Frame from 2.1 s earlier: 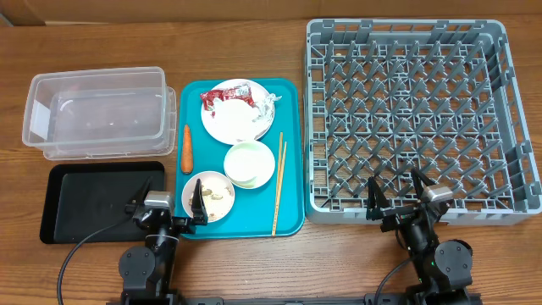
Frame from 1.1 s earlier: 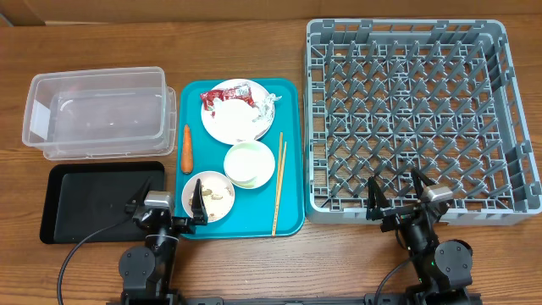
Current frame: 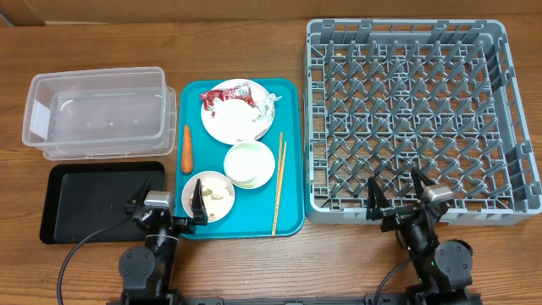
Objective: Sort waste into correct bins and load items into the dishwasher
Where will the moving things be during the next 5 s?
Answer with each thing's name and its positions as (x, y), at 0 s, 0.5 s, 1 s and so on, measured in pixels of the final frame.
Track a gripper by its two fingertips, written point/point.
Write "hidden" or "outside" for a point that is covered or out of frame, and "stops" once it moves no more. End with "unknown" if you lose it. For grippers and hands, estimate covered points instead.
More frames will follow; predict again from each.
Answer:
robot's left gripper: (153, 177)/(198, 180) (153, 177)/(198, 180) (153, 177)/(198, 180) (153, 177)/(198, 180) (161, 173)/(207, 183) (153, 149)/(204, 163) (176, 113)/(220, 114) (201, 122)/(236, 112) (212, 111)/(251, 107) (212, 114)/(240, 112) (215, 118)/(238, 115)

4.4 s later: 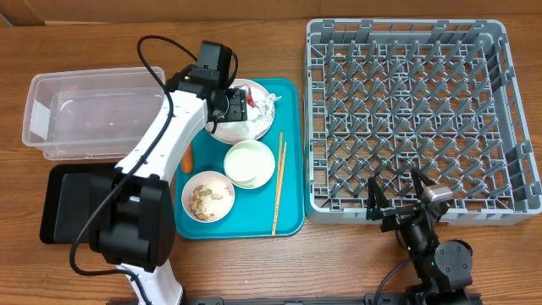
white paper napkin: (235, 119) (235, 119) (235, 119) (235, 119) (235, 119) (235, 119) (234, 118) (201, 95) (122, 99) (109, 113) (98, 125)
robot's left gripper: (211, 112)/(239, 109) (215, 120)/(238, 117) (215, 115)/(235, 113) (213, 111)/(227, 109) (215, 108)/(226, 107) (217, 113)/(224, 112) (219, 117)/(220, 117) (187, 78)/(188, 78) (101, 96)/(101, 96) (89, 110)/(90, 110) (71, 128)/(87, 111)

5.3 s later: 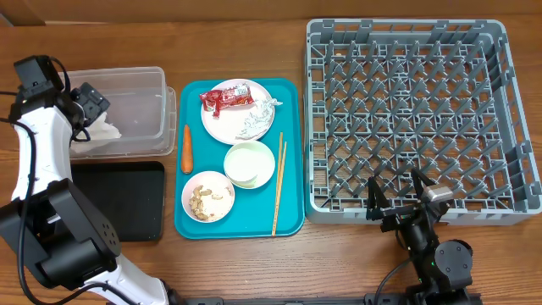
crumpled silvery-white wrapper: (258, 118) (258, 118) (258, 118) (258, 118) (258, 118) (258, 118) (258, 118) (254, 116) (249, 102) (223, 72) (138, 91)
robot's left gripper: (71, 134)/(100, 104) (50, 107)/(83, 72) (135, 101)/(173, 78) (193, 101)/(234, 89) (228, 114)/(263, 109) (233, 126)/(264, 123) (239, 124)/(267, 123) (252, 125)/(254, 125) (253, 105)/(254, 105) (225, 72)/(226, 72) (135, 90)/(135, 90)

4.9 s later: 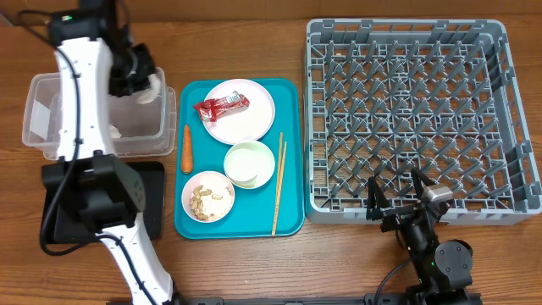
crumpled silvery-white wrapper: (147, 87) (102, 108) (118, 118) (129, 121) (137, 124) stops
robot's left gripper: (148, 87)/(148, 87) (107, 105)/(107, 105) (108, 123)/(123, 111) (115, 116)/(139, 95) (158, 97)/(193, 78) (207, 77)/(245, 68) (210, 77)/(251, 73) (210, 90)/(249, 85) (213, 109)/(250, 106) stops

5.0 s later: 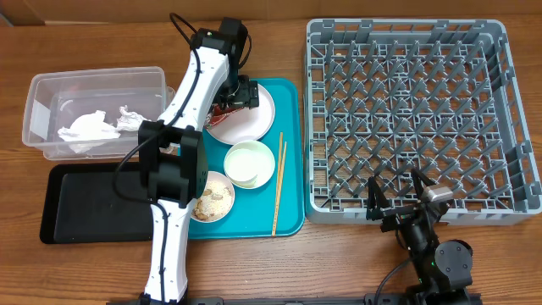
red snack wrapper: (224, 110) (224, 110) (224, 110) (222, 117) (222, 118) (196, 93) (142, 91) (142, 98) (142, 106) stops
robot's left gripper: (213, 109)/(249, 106) (213, 109)/(249, 106) (214, 110)/(249, 106) (221, 117)/(241, 114) (230, 116)/(230, 116) (201, 76)/(201, 76) (128, 80)/(129, 80) (123, 102)/(124, 101) (116, 102)/(122, 98) (146, 97)/(146, 97) (157, 89)/(157, 89)

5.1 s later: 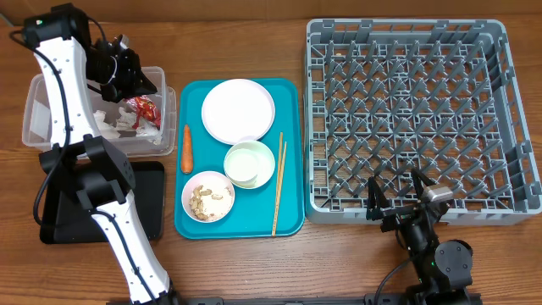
robot's left gripper: (157, 89)/(157, 89) (189, 73)/(189, 73) (218, 135)/(218, 135) (219, 176)/(219, 176) (206, 185)/(206, 185) (193, 182)/(208, 178) (180, 165)/(199, 161) (180, 155)/(200, 154) (172, 154)/(190, 153) (175, 153)/(189, 151) (182, 158)/(195, 156)

